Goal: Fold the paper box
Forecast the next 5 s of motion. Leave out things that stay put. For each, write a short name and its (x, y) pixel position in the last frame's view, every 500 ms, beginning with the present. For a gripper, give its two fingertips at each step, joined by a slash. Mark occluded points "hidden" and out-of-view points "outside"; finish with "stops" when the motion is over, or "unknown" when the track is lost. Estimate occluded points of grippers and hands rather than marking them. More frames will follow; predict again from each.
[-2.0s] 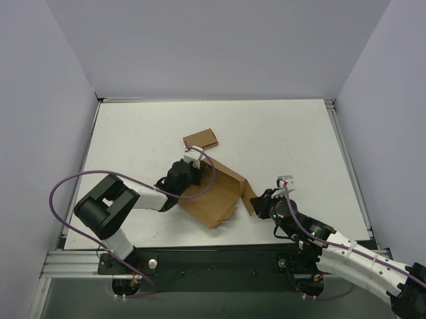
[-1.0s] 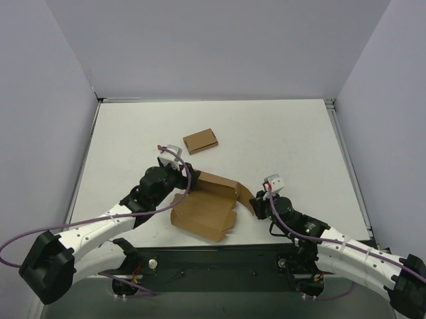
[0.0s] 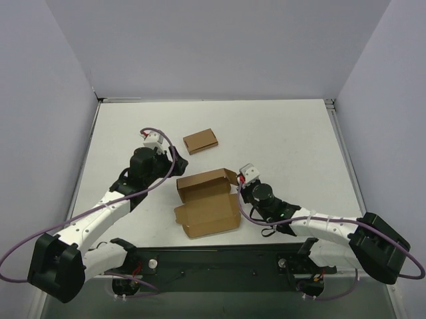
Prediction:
robot's left gripper: (172, 162)/(187, 162) (170, 168)/(185, 167) (170, 179)/(185, 177) (173, 185)/(184, 183) (175, 185)/(183, 183) stops
robot's right gripper: (239, 182)/(242, 180) (238, 182)/(255, 174) (230, 170)/(246, 169) (223, 180)/(236, 181) (220, 181)/(232, 183) (219, 181)/(229, 183) (214, 176)/(223, 180) (215, 176)/(218, 179) (216, 174)/(221, 180) (228, 192)/(235, 193) (231, 190)/(234, 190)

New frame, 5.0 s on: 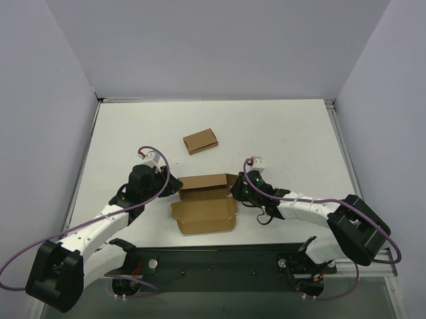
large brown paper box: (204, 203) (206, 200) (206, 200) (206, 199) (206, 198) (207, 196) (207, 194) stops
robot's right gripper: (231, 190)/(234, 190) (225, 187)/(228, 187) (221, 190)/(224, 190) (239, 184)/(252, 184) (240, 173)/(255, 171) (239, 177)/(250, 174) (231, 179)/(233, 178) (232, 169)/(235, 168) (229, 175)/(239, 170) (242, 184)/(251, 183) (233, 190)/(236, 190)

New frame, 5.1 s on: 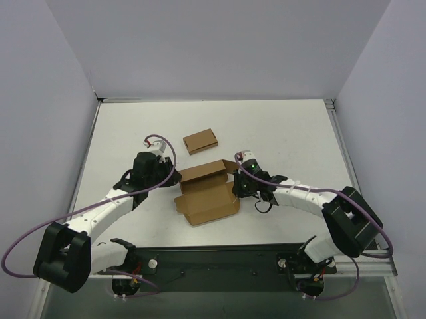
robot's right gripper: (233, 191)/(236, 190) (234, 190)/(237, 190) (229, 175)/(244, 172) (239, 172)/(257, 167) (236, 168)/(245, 164) (240, 171)/(242, 170) (229, 176)/(232, 175) (221, 183)/(234, 178) (242, 163)/(256, 161) (236, 179)/(248, 174) (226, 179)/(238, 170)

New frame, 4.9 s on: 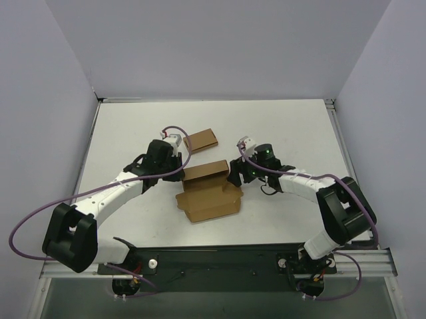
large brown paper box: (208, 191) (209, 190) (209, 190) (209, 189) (214, 188) (218, 190) (222, 191) (224, 192) (227, 194) stops
robot's left gripper: (180, 174)/(184, 175) (181, 174)/(184, 175) (181, 174)/(185, 174) (181, 174)/(185, 174) (185, 175)/(189, 175) (182, 167)/(193, 169) (184, 157)/(198, 164) (199, 163)/(210, 177) (180, 169)/(197, 176) (188, 183)/(203, 186) (193, 186)/(206, 188)
robot's right gripper: (228, 179)/(240, 171) (224, 179)/(235, 169) (220, 177)/(230, 167) (220, 173)/(226, 168) (226, 168)/(229, 166) (231, 170)/(234, 169) (232, 171)/(235, 170) (233, 176)/(236, 174) (245, 182)/(248, 181) stops

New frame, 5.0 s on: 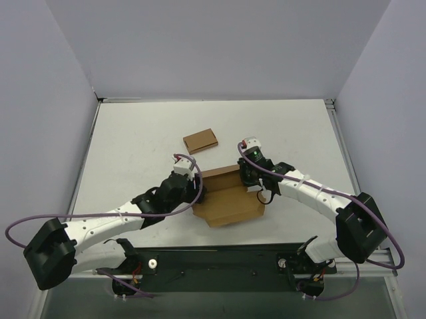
large brown paper box: (228, 195) (224, 194) (223, 192) (222, 191) (220, 192) (222, 195) (222, 195) (222, 196) (222, 191) (216, 176) (207, 174)
robot's left gripper: (194, 186)/(206, 188) (194, 184)/(194, 184) (194, 183)/(194, 183) (194, 180)/(194, 180) (195, 179)/(200, 180) (191, 170)/(207, 175) (204, 167)/(218, 179) (213, 171)/(221, 187) (213, 167)/(217, 174) (204, 168)/(205, 169) (192, 181)/(195, 182)
robot's right gripper: (242, 180)/(246, 179) (241, 178)/(244, 177) (240, 174)/(244, 174) (235, 179)/(249, 177) (237, 179)/(246, 178) (242, 184)/(247, 184) (239, 184)/(253, 183) (268, 173)/(284, 176) (270, 170)/(285, 174) (268, 170)/(283, 174) (258, 174)/(272, 177)

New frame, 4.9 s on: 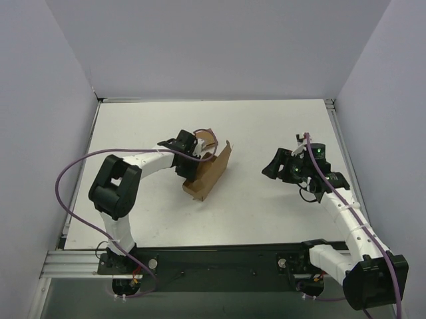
large brown paper box: (206, 173) (209, 178) (210, 179) (210, 179) (217, 182) (215, 188) (217, 190) (218, 184) (219, 180) stops
robot's left gripper: (192, 179)/(194, 180) (194, 197)/(201, 196) (179, 161)/(190, 161) (164, 143)/(178, 146) (170, 145)/(183, 150) (188, 154)/(198, 163) (195, 161)/(195, 161) stops
robot's right gripper: (263, 172)/(276, 175) (239, 175)/(252, 178) (222, 187)/(241, 183) (217, 173)/(234, 167) (228, 169)/(231, 167) (228, 172)/(229, 169) (228, 173)/(230, 170) (243, 173)/(258, 161) (244, 177)/(261, 165) (242, 172)/(257, 163) (239, 171)/(251, 162)

